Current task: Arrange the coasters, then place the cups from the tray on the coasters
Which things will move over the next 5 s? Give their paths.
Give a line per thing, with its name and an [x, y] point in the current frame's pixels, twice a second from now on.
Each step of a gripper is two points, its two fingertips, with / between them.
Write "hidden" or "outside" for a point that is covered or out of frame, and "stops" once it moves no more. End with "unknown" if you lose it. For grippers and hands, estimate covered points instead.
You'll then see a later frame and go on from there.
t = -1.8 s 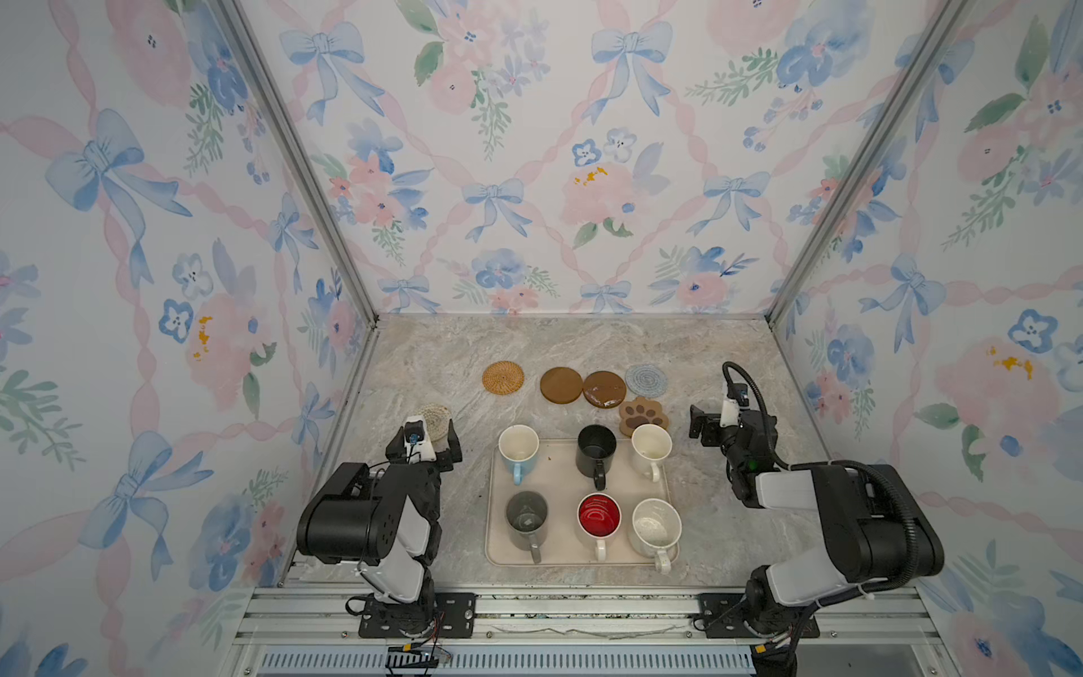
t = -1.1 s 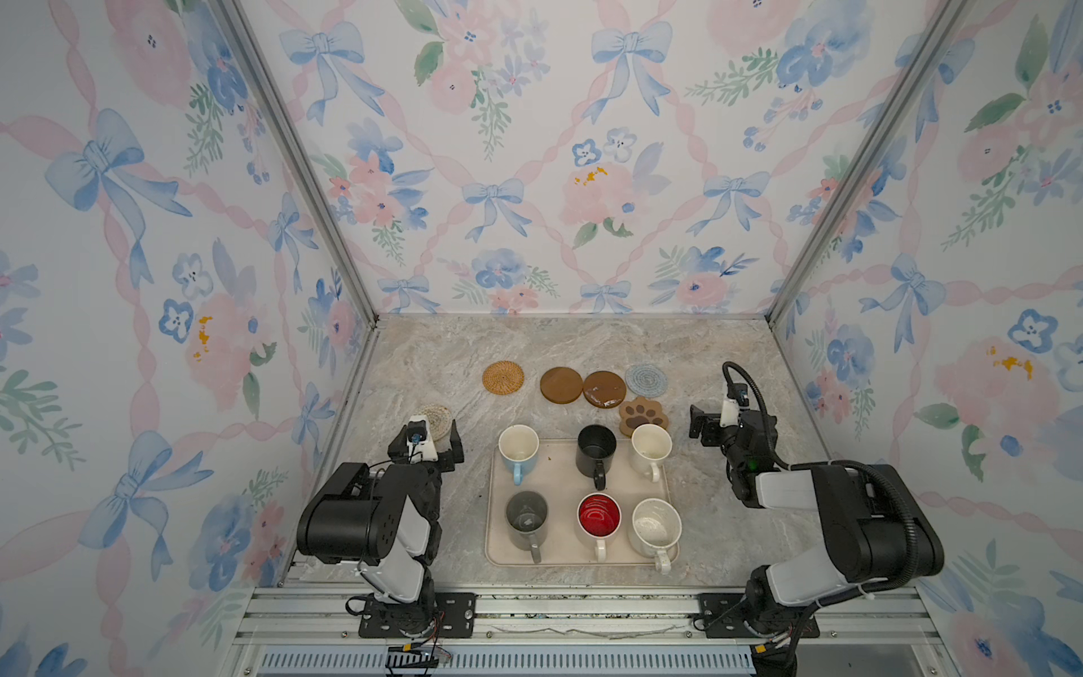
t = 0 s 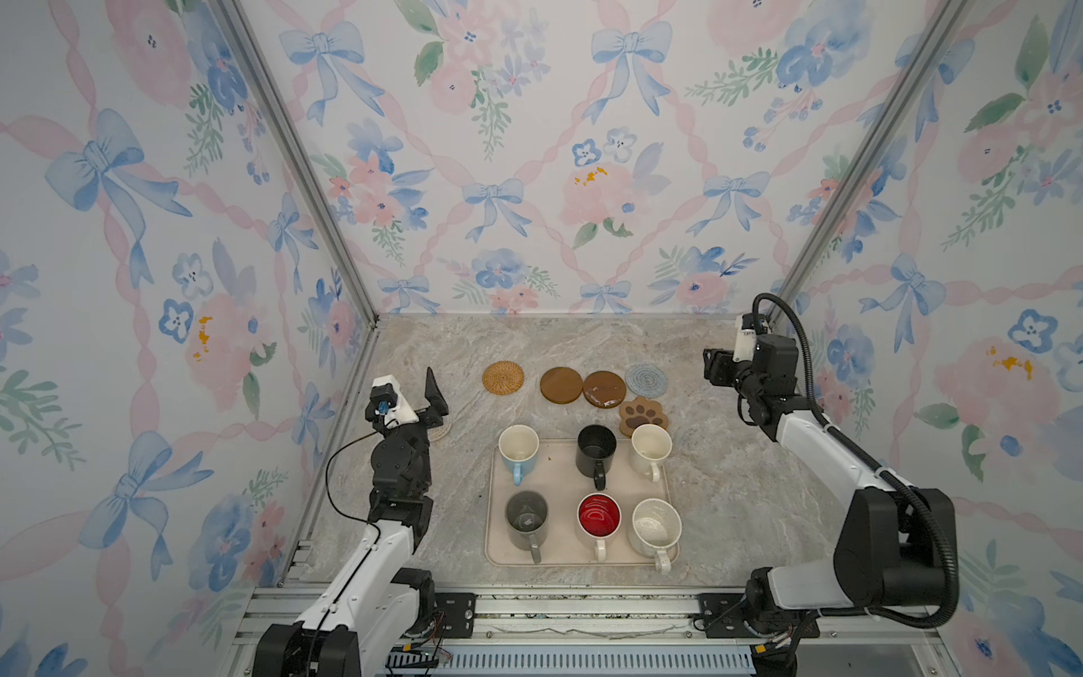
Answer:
robot's left gripper: [389, 380]/[429, 371] [450, 363]/[473, 358] [469, 391]/[492, 387] [472, 394]/[493, 390] [474, 395]/[495, 391] stops
robot's right gripper: [703, 352]/[729, 354] [651, 357]/[667, 357] [621, 381]/[621, 381] [609, 399]/[609, 399] [612, 412]/[612, 412] [622, 415]/[622, 415] [629, 414]/[630, 414] [639, 383]/[639, 383] [644, 363]/[645, 363] [648, 375]/[648, 375] [657, 374]/[658, 374]

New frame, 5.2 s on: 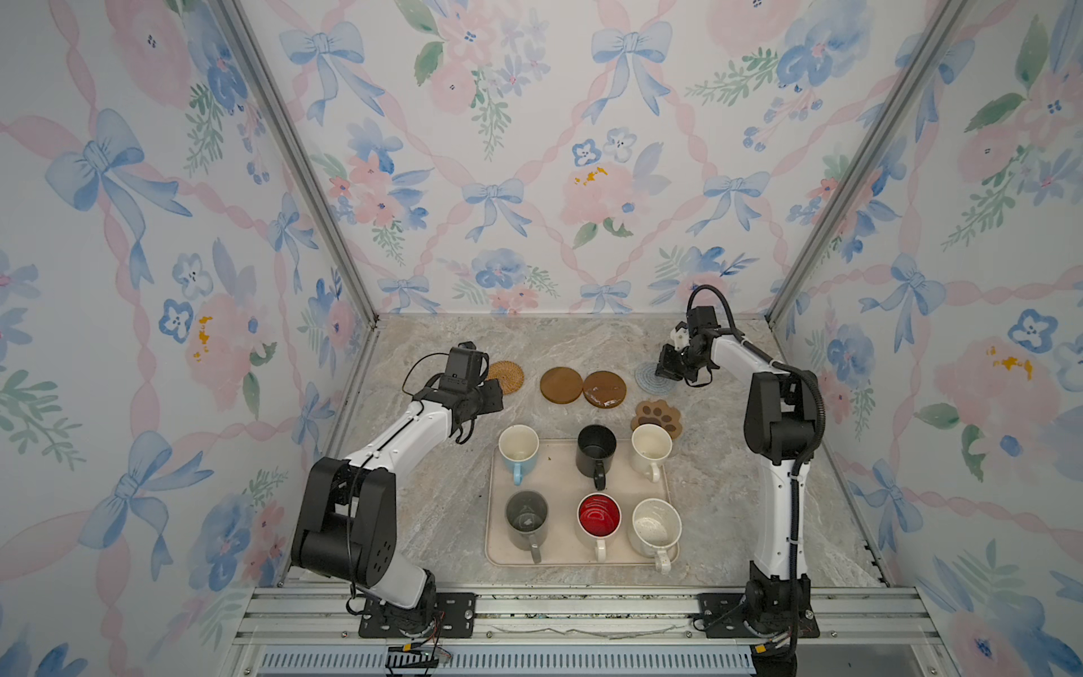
robot's left gripper: [479, 398]/[500, 394] [482, 399]/[503, 395] [496, 393]/[513, 391] [535, 388]/[535, 388] [550, 398]/[550, 398] [556, 403]/[556, 403] [559, 402]/[559, 402] [560, 400]/[560, 400] [561, 397]/[561, 397] [561, 393]/[561, 393] [521, 361]/[521, 361]
robot's right gripper: [657, 373]/[657, 373] [651, 362]/[651, 362] [616, 394]/[616, 394] [616, 405]/[616, 405] [614, 413]/[614, 413] [612, 415]/[612, 415] [608, 411]/[609, 411] [610, 401]/[611, 401] [610, 397]/[610, 397] [610, 395]/[610, 396] [622, 374]/[622, 374]

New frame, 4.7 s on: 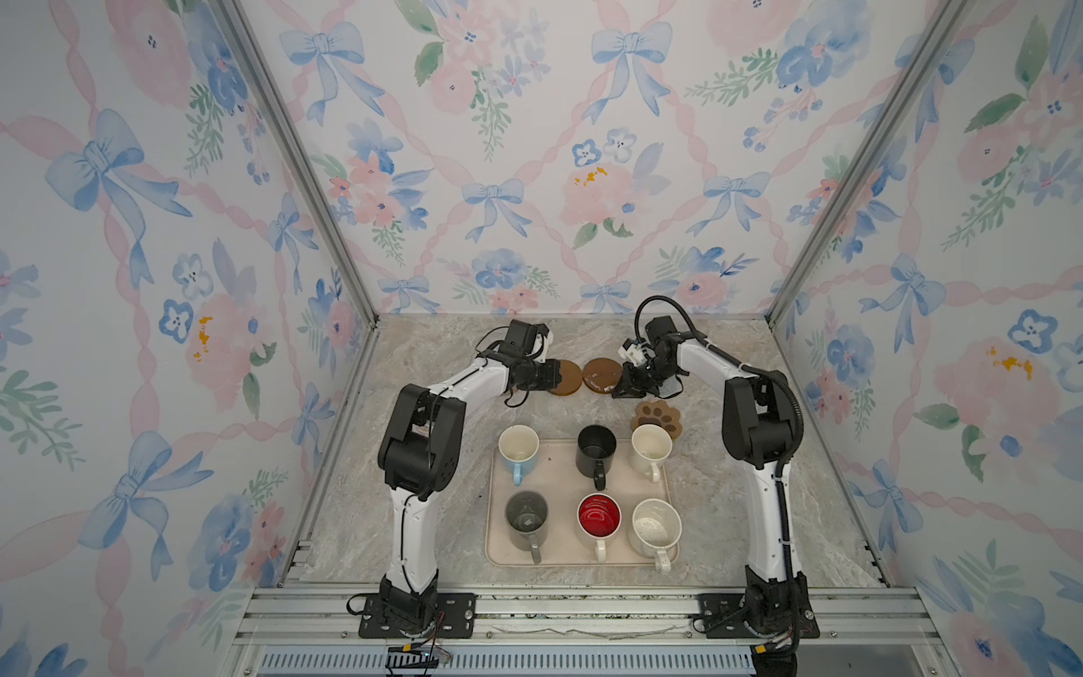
robot's left gripper: [560, 380]/[560, 380] [501, 365]/[501, 365] [521, 368]/[521, 368] [563, 367]/[563, 367] [563, 368]/[563, 368] [549, 373]/[549, 373] [537, 371]/[537, 371] [536, 387]/[536, 387] stops
robot's right gripper: [613, 395]/[613, 395] [622, 372]/[622, 372] [605, 369]/[605, 369] [590, 372]/[590, 372] [582, 375]/[583, 375] [578, 378]/[578, 378] stops

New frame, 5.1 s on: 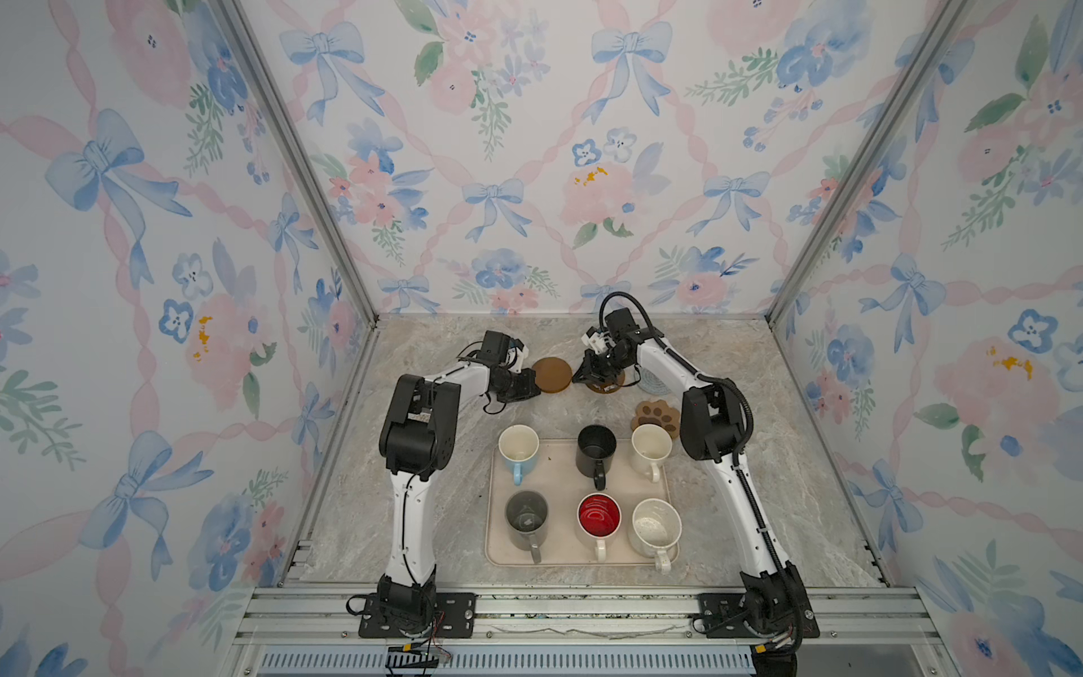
orange woven coaster: hidden hidden [503, 377] [503, 377] [503, 377] [504, 385] [523, 398] [546, 410] [572, 415] [591, 415] [602, 413]
robot's left gripper: [539, 393]/[539, 393] [537, 391]/[537, 391] [526, 373]/[526, 373] [501, 373]/[501, 373] [501, 379]/[501, 379] [500, 388]/[500, 388] [520, 401]/[520, 401] [541, 414]/[541, 414] [567, 415]/[567, 415] [587, 413]/[587, 413] [597, 411]/[597, 411]
robot's right gripper: [572, 380]/[572, 380] [570, 378]/[571, 378] [575, 381]/[575, 381] [588, 359]/[588, 359] [590, 358]/[590, 358] [592, 360]/[592, 360] [591, 360]/[592, 361] [593, 361]/[593, 361] [596, 363]/[596, 363] [601, 364]/[601, 365] [607, 364]/[607, 364]

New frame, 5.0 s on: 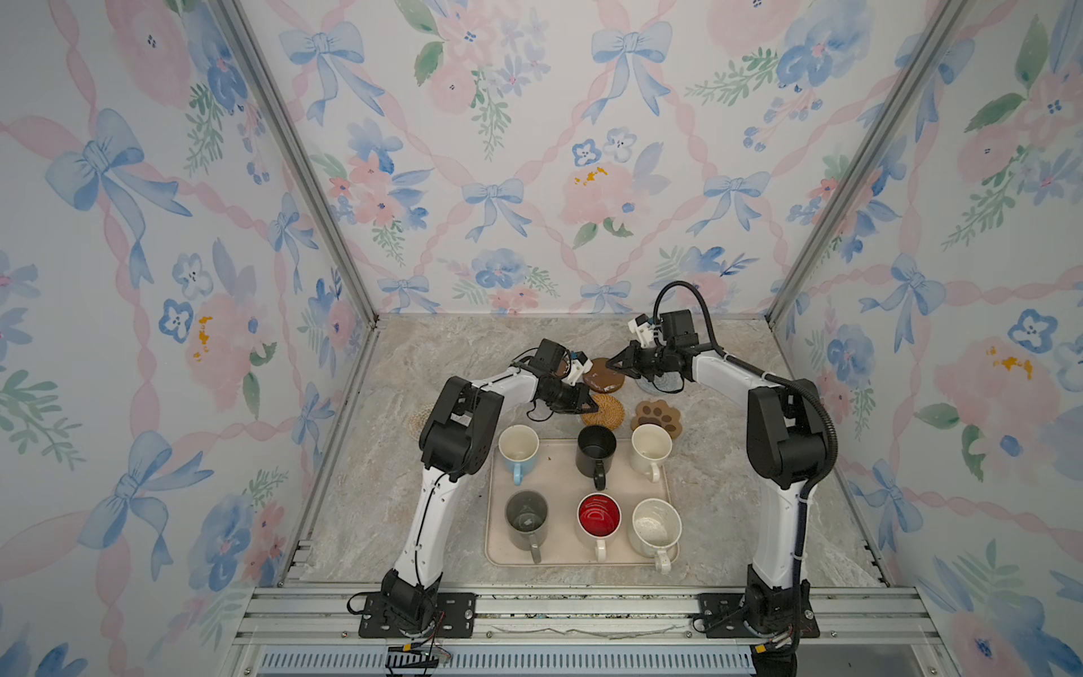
cream woven coaster: [431, 423] [431, 423] [431, 423] [431, 423] [431, 423] [437, 420] [470, 407] [502, 396] [533, 398] [556, 402] [563, 410]
robot's left gripper: [597, 411]/[597, 411] [596, 409]/[596, 409] [587, 377]/[587, 377] [469, 384]/[469, 384] [438, 433]/[438, 433] [425, 425]/[425, 425] [435, 411]/[435, 411] [497, 394]/[497, 394] [540, 396]/[540, 396] [559, 404]/[559, 404] [562, 408]/[562, 408]

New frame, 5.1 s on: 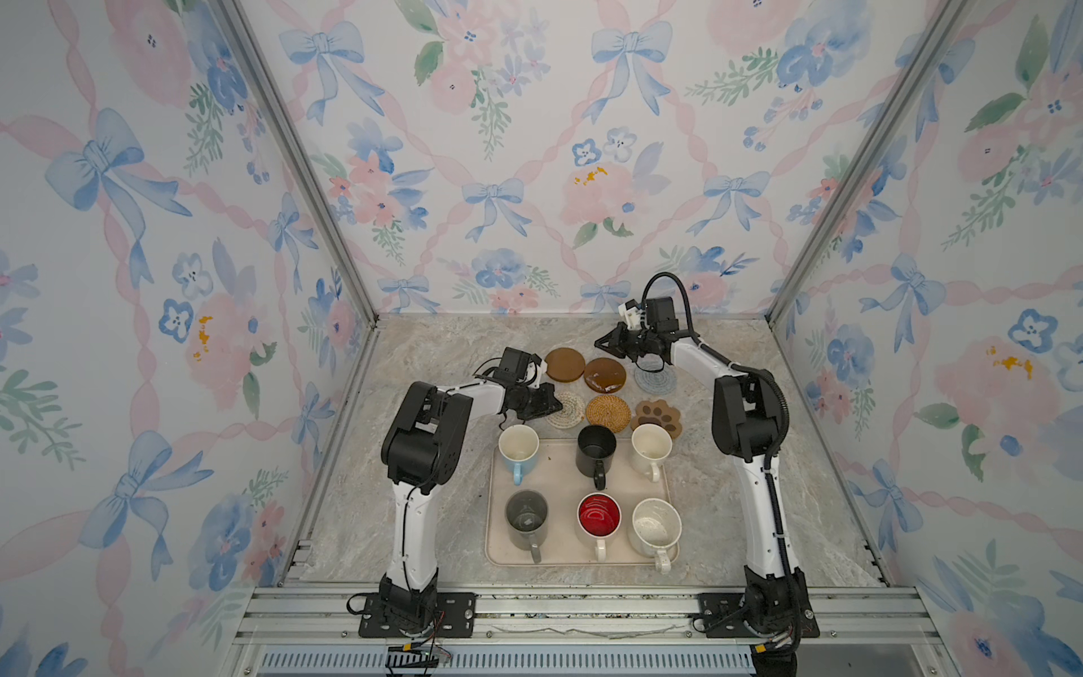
robot's left gripper: [561, 409]/[561, 409] [558, 414]/[558, 414] [556, 408]/[558, 407] [552, 399]/[554, 398] [539, 390]/[541, 389] [536, 386]/[539, 385] [539, 375]/[541, 374] [541, 385]/[543, 385] stops
robot's right gripper: [594, 344]/[594, 344] [583, 344]/[583, 345] [583, 351]/[583, 351] [573, 352]/[573, 352] [573, 361]/[573, 361] [587, 359]/[587, 359] [616, 340]/[616, 340] [629, 387]/[629, 387] stops

